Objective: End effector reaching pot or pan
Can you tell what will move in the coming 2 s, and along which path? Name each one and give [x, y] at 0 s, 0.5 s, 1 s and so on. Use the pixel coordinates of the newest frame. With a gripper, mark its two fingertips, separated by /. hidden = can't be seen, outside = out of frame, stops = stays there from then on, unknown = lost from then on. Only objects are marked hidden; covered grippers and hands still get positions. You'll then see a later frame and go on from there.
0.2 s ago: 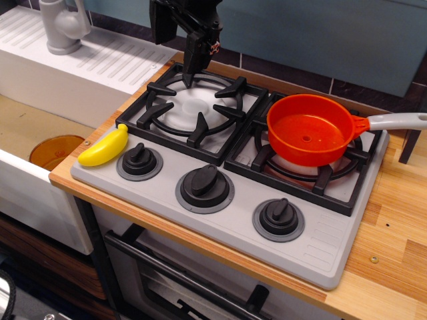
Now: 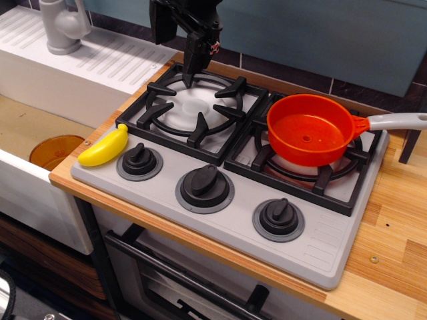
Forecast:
black robot gripper: [159, 43]/[190, 74] [198, 58]/[232, 89] [238, 73]/[276, 105] [272, 89]/[312, 123] [267, 100]/[306, 133]

